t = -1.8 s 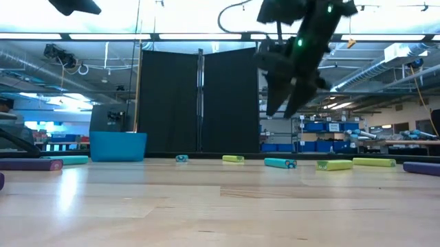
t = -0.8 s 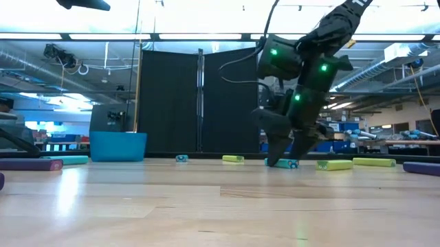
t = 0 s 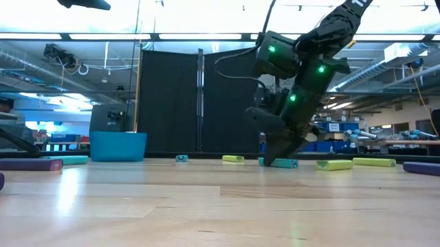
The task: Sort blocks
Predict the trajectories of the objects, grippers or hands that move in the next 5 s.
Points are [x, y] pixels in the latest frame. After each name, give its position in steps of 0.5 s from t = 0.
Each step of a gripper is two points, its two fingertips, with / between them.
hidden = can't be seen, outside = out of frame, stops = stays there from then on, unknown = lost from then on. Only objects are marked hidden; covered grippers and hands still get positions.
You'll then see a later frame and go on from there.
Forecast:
teal block: [278, 163] [214, 101] [169, 100] [133, 99] hidden hidden hidden hidden hidden hidden hidden
robot's left gripper: [113, 8]/outside [114, 7]/outside outside outside outside outside outside outside [133, 20]/[137, 11] [129, 86]/[118, 81] [83, 123]/[57, 120]
robot's right gripper: [265, 166]/[273, 166] [204, 98]/[210, 102] [160, 73]/[165, 78] [124, 94]/[129, 99] [117, 97]/[130, 108] [128, 72]/[137, 79] [143, 68]/[151, 72] [177, 46]/[185, 51] [247, 36]/[254, 42] [275, 39]/[280, 47] [274, 36]/[279, 44]

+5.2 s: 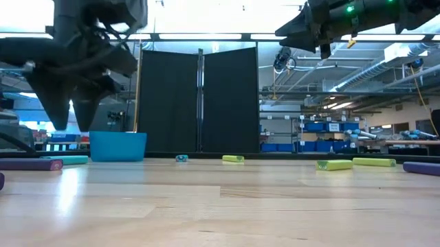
purple block: [27, 165] [27, 165] [27, 165] [30, 164] [58, 157] [146, 102] [312, 35] hidden hidden hidden hidden
robot's left gripper: [83, 132]/[59, 131] [70, 153]/[44, 153] [52, 168]/[20, 172] [53, 171]/[30, 174] [70, 165]/[59, 167] [157, 103]/[151, 103] [321, 31]/[326, 24] outside outside outside outside
robot's right gripper: [274, 35]/[278, 43] [274, 35]/[278, 43] [274, 36]/[278, 43] [274, 35]/[278, 43] [274, 34]/[278, 42] [281, 13]/[285, 23] outside outside outside outside outside

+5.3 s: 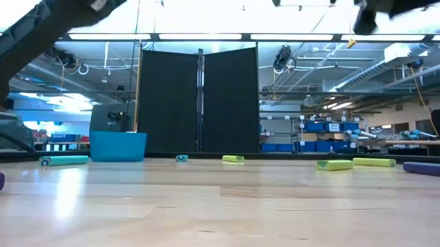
yellow-green block: [335, 165] [335, 165] [335, 165] [335, 165] [335, 165] [335, 165] [335, 165] [335, 165] [335, 165] [337, 165] [280, 130]
robot's left gripper: outside outside [392, 8]/[408, 2] outside [238, 21]/[240, 14] [179, 34]/[178, 28] [168, 40]/[168, 35] [165, 45]/[164, 40] [165, 44]/[164, 40] [165, 39]/[165, 35] [166, 31]/[166, 26]
robot's right gripper: outside [317, 9]/[321, 18] [319, 24]/[323, 32] [319, 25]/[323, 32] [332, 68]/[338, 74] [331, 107]/[328, 112] [336, 142]/[325, 142] [338, 162]/[321, 159] [337, 174]/[323, 171] [333, 173]/[326, 171] [278, 132]/[274, 133]

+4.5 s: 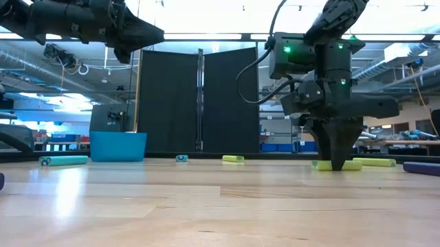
yellow-green block: [337, 165] [280, 130] [184, 62] [50, 21] hidden hidden hidden hidden hidden hidden hidden
robot's left gripper: [165, 39]/[165, 35] [166, 31]/[166, 26] outside outside outside outside outside [144, 5]/outside [147, 68]/[149, 65] [85, 128]/[91, 127] [59, 149]/[68, 153]
robot's right gripper: [333, 173]/[326, 171] [278, 132]/[274, 133] [178, 54]/[179, 61] outside/[42, 4] outside outside outside [168, 44]/[176, 51] [275, 72]/[283, 76] [290, 77]/[299, 79] [293, 85]/[302, 86]

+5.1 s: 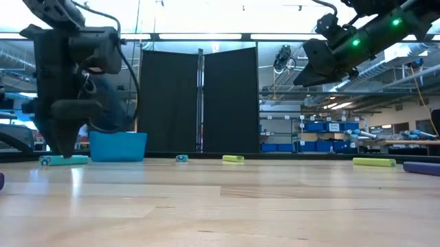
teal block: [64, 161] [67, 161] [80, 150] [107, 126] [128, 108] hidden hidden hidden hidden hidden hidden
robot's left gripper: [56, 154]/[65, 158] [57, 170]/[64, 172] [75, 156]/[78, 156] [120, 102]/[125, 101] [123, 117]/[128, 117] [117, 121]/[132, 122] [144, 94]/[155, 89] [145, 60]/[152, 48] [147, 51]/[152, 35] stops
robot's right gripper: [293, 85]/[302, 86] [291, 81]/[300, 83] [290, 79]/[299, 81] [290, 77]/[298, 79] [288, 74]/[297, 77] [287, 72]/[296, 75] [275, 73]/[283, 77] [233, 108]/[242, 111] [222, 142]/[234, 143] [224, 159]/[238, 160] [231, 163]/[236, 164]

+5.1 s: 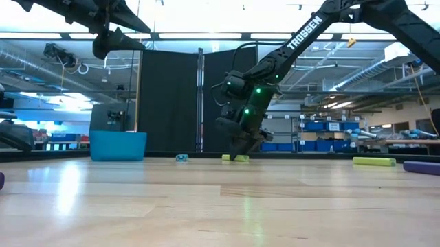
yellow-green block: [235, 158] [220, 140] [145, 60] [58, 18] hidden hidden hidden hidden hidden hidden hidden
robot's left gripper: [147, 50]/[152, 34] [148, 45]/[153, 29] [139, 21]/[141, 2] [136, 12]/outside [137, 7]/outside [137, 7]/outside [137, 7]/outside [137, 5]/outside [153, 19]/outside [195, 54]/[199, 36] [265, 76]/[271, 59]
robot's right gripper: [231, 163]/[236, 164] [217, 144]/[222, 145] [144, 64]/[148, 70] outside/[77, 10] outside outside outside [39, 5]/[58, 24] [222, 43]/[229, 51] [304, 43]/[310, 50] [327, 29]/[333, 35]

